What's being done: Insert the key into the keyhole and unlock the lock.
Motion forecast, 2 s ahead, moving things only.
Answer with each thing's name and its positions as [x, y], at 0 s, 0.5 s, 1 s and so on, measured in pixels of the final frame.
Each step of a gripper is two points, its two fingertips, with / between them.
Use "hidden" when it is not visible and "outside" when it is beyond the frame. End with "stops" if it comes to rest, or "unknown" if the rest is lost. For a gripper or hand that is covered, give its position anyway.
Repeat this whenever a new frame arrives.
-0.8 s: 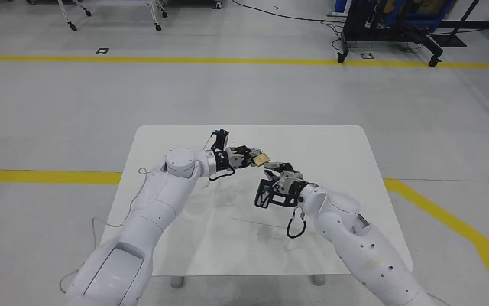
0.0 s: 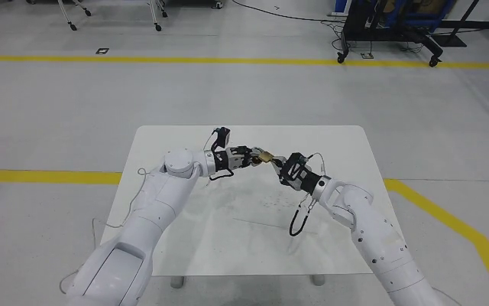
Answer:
brass padlock: [264, 155] [264, 157] [266, 171] [266, 192] [260, 197]
small silver key: [273, 162] [273, 165] [272, 181] [269, 202] [260, 208]
robot's left gripper: [263, 153]/[263, 152] [263, 153]/[263, 152] [264, 156]/[264, 156] [267, 191]/[267, 191] [248, 187]/[271, 175]
robot's right gripper: [270, 162]/[270, 162] [273, 163]/[273, 163] [272, 183]/[294, 148] [297, 181]/[329, 142] [297, 181]/[329, 142]

